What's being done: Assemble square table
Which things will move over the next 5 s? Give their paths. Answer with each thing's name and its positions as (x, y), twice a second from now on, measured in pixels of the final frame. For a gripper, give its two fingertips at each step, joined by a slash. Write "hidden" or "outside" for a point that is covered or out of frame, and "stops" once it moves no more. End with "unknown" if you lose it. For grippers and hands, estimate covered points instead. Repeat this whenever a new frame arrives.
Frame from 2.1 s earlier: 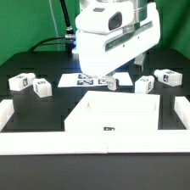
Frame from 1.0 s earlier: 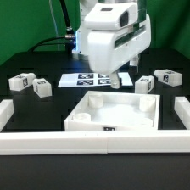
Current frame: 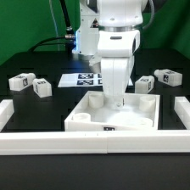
white square tabletop: (115, 114) (115, 114) (115, 114) (121, 114) (145, 116) stops
gripper: (120, 106)/(123, 93) (120, 104)/(122, 98) (121, 101)/(122, 100) (122, 101)/(122, 100) (135, 104)/(135, 103) (135, 104)/(135, 102) (136, 110)/(134, 97) (136, 109)/(134, 96) (154, 76)/(159, 67) (164, 73)/(175, 65) (179, 67)/outside

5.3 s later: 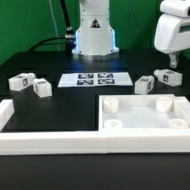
white table leg with tags: (169, 77) (169, 77) (169, 77) (169, 77) (169, 77) (166, 78) (162, 66) (156, 47) (157, 44) (162, 26) (173, 47)
gripper: (178, 67)/outside (172, 71)/(188, 66) (166, 70)/(183, 65) (164, 76)/(182, 70) (164, 80)/(180, 74) (168, 78)/(176, 76) (168, 78)/(176, 75) (156, 42)/(165, 39) (157, 41)/(167, 39) (159, 19)/(170, 17) (164, 40)/(176, 38)

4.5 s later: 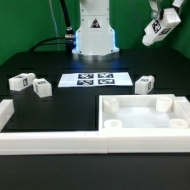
white table leg with tags: (162, 26) (173, 47) (176, 53) (173, 69) (185, 75) (186, 83) (182, 94) (182, 100) (182, 102) (182, 103) (183, 103)
gripper: (159, 19)/(170, 17) (164, 40)/(176, 38) (171, 38)/(185, 37) (154, 52)/(169, 51) (184, 60)/outside (177, 72)/outside (172, 81)/(186, 78) (174, 87)/(188, 84) (173, 91)/(187, 88) (171, 91)/(188, 87) (164, 92)/outside

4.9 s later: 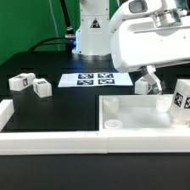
white table leg with tags: (183, 103) (183, 103) (183, 103) (183, 103) (183, 103) (183, 103) (183, 103) (182, 102) (180, 102) stops
gripper: (164, 92)/outside (164, 92)/outside (164, 92)/outside (174, 88)/outside (179, 84)/outside (171, 90)/outside (170, 95)/outside (169, 103)/outside (172, 101)/(188, 97) (172, 101)/(188, 102) (175, 100)/(187, 104)

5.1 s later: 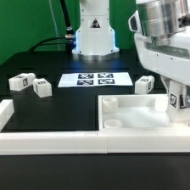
white table leg with tags: (179, 104) (182, 103) (182, 103) (182, 103) (180, 104) (180, 105) (181, 105) stops
gripper: (176, 99)/(185, 104) (180, 100)/(187, 105) (169, 96)/outside (166, 99)/outside (173, 98)/outside (177, 98)/outside (185, 98)/outside (169, 97)/outside (164, 99)/outside (175, 98)/outside (174, 97)/outside

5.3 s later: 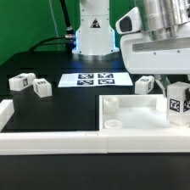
gripper: (173, 97)/(188, 99) (175, 98)/(183, 101) (175, 98)/(185, 103) (173, 97)/outside (169, 102)/outside (159, 105)/outside (169, 102)/(186, 102) (176, 101)/(186, 106) (183, 101)/(187, 107) (168, 101)/outside (162, 100)/outside

